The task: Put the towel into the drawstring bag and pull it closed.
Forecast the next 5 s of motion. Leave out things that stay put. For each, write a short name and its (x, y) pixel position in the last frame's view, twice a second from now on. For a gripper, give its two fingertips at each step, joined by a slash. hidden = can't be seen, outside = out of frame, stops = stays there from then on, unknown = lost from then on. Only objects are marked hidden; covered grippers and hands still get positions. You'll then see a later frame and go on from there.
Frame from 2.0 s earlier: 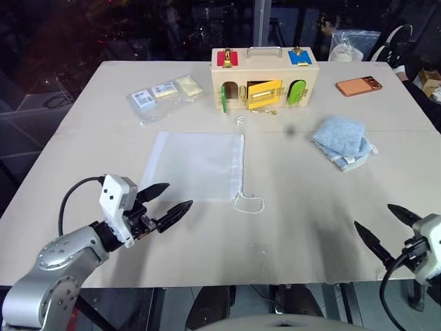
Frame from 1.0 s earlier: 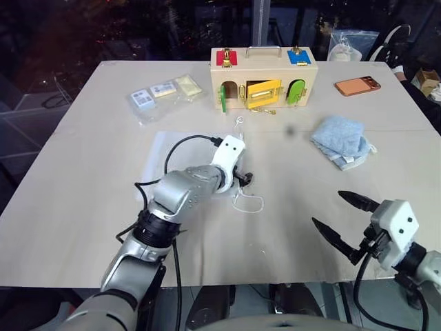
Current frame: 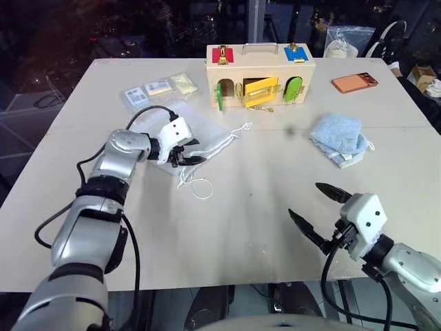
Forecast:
white mesh drawstring bag: (184, 139) (183, 134) (183, 134) (184, 132) (187, 134) (187, 136) (187, 137) (187, 137) (196, 136) (201, 127) (191, 115)
light blue towel: (341, 141) (341, 141) (341, 141) (341, 141) (341, 141) (340, 140) (332, 139) (322, 144) (238, 152) (240, 158) (232, 150)
left gripper: (200, 142)/(207, 159) (195, 134)/(205, 148) (198, 140)/(201, 144) (202, 134)/(203, 136) (204, 134)/(204, 136) (200, 136)/(201, 138) (203, 135)/(204, 137) (204, 135)/(205, 137) (214, 133)/(214, 136) (226, 134)/(228, 136) (229, 148)/(231, 151)
right gripper: (288, 209)/(316, 183) (289, 205)/(316, 180) (289, 204)/(316, 180) (305, 180)/(330, 160) (332, 146)/(351, 134) (344, 126)/(366, 120) (331, 146)/(338, 141) (320, 148)/(323, 148) (243, 157)/(245, 155) (239, 164)/(241, 162) (228, 152)/(229, 150)

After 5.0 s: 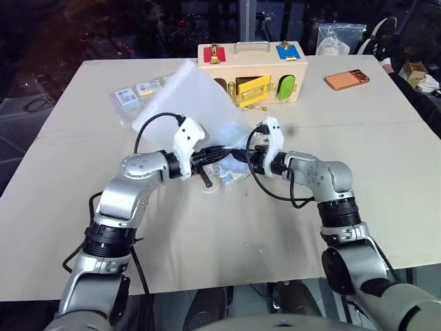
white mesh drawstring bag: (191, 115) (185, 102) (183, 128) (178, 128) (176, 127) (176, 121) (178, 112) (197, 125) (194, 138) (197, 138) (200, 133)
light blue towel: (232, 150) (229, 140) (215, 156) (213, 154) (216, 153) (216, 148) (216, 141) (232, 143) (225, 150) (225, 152) (226, 147)
left gripper: (229, 148)/(231, 151) (225, 156)/(227, 158) (237, 156)/(238, 159) (226, 154)/(227, 156) (221, 151)/(222, 153) (221, 149)/(221, 151) (220, 145)/(220, 147) (235, 161)/(235, 164) (240, 174)/(241, 177) (236, 157)/(237, 160) (222, 144)/(223, 146)
right gripper: (228, 152)/(229, 150) (237, 145)/(239, 143) (221, 162)/(223, 159) (213, 165)/(215, 163) (216, 165)/(218, 163) (221, 155)/(223, 153) (226, 142)/(228, 139) (243, 148)/(245, 145) (237, 154)/(239, 152) (234, 162)/(243, 154) (234, 164)/(250, 151)

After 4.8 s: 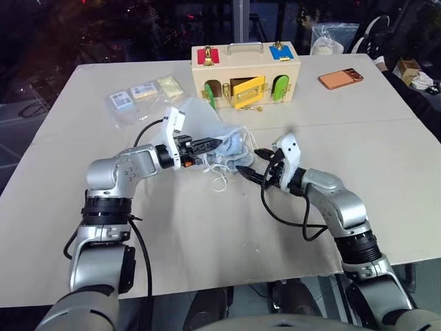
white mesh drawstring bag: (203, 134) (196, 131) (189, 126) (194, 127) (201, 132) (209, 140) (202, 141) (193, 141) (188, 141) (185, 138) (181, 137)
light blue towel: (229, 148) (222, 144) (218, 138) (218, 141) (219, 147) (216, 152) (207, 150) (196, 148) (192, 147) (189, 144) (189, 144)
green arched toy box door: (209, 97) (209, 97) (209, 97) (209, 97) (209, 97) (209, 97) (204, 97) (204, 97) (204, 97) (199, 98) (200, 98)
left gripper: (221, 140)/(223, 142) (223, 149)/(225, 151) (232, 152)/(233, 155) (243, 153)/(244, 156) (236, 149)/(237, 151) (218, 139)/(219, 141) (207, 131)/(208, 133) (196, 123)/(196, 126) (192, 120)/(192, 122) (188, 117)/(189, 119) (182, 133)/(184, 136)
right gripper: (236, 167)/(254, 151) (230, 160)/(243, 151) (231, 153)/(238, 147) (229, 158)/(237, 149) (237, 157)/(247, 146) (254, 148)/(265, 139) (238, 150)/(258, 134) (234, 154)/(254, 139) (227, 150)/(240, 140) (232, 143)/(240, 138) (234, 138)/(239, 135)

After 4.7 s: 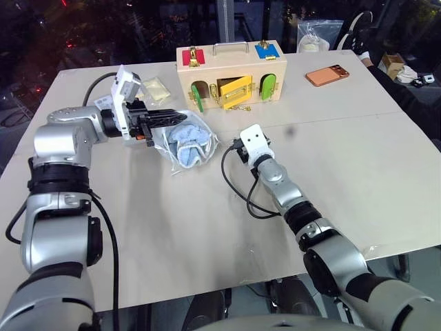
white mesh drawstring bag: (183, 137) (180, 138) (176, 139) (176, 139) (175, 139) (203, 133) (245, 123) (288, 114) (322, 116) (318, 113) (317, 113)
light blue towel: (188, 143) (190, 145) (191, 146) (195, 147) (194, 147) (216, 140) (249, 129) (281, 118) (310, 128) (304, 127) (303, 130)
green arched toy box door: (197, 99) (202, 98) (206, 98) (209, 98) (209, 98) (209, 96) (208, 94) (207, 91) (207, 91) (209, 91) (211, 92)
left gripper: (187, 115)/(187, 117) (179, 145)/(182, 149) (171, 176)/(178, 180) (172, 198)/(182, 204) (199, 181)/(211, 188) (188, 141)/(196, 145) (154, 81)/(160, 85) (120, 22)/(125, 25) (271, 163)/(282, 174) (271, 153)/(278, 161) (264, 139)/(269, 143)
right gripper: (234, 141)/(240, 137) (234, 136)/(238, 133) (233, 131)/(236, 129) (235, 127)/(237, 126) (242, 126)/(244, 125) (271, 97)/(273, 95) (312, 49)/(315, 48) (354, 1)/(356, 0) (372, 6)/(375, 5) stops

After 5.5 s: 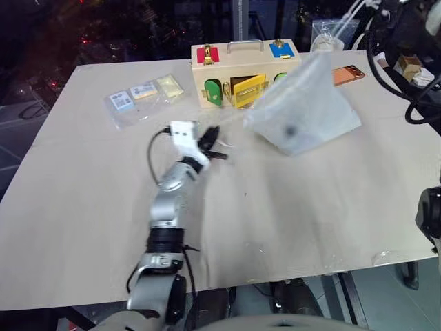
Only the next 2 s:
white mesh drawstring bag: (305, 108) (271, 43) (265, 81) (269, 103) (266, 111)
light blue towel: (293, 122) (261, 69) (258, 101) (262, 117) (263, 122)
left gripper: (216, 126)/(220, 128) (123, 17)/(128, 22) (80, 38)/(86, 43) (186, 126)/(190, 129) (196, 161)/(212, 171)
right gripper: (375, 1)/(378, 0) outside outside (309, 177)/(312, 173) (308, 209)/(323, 191)

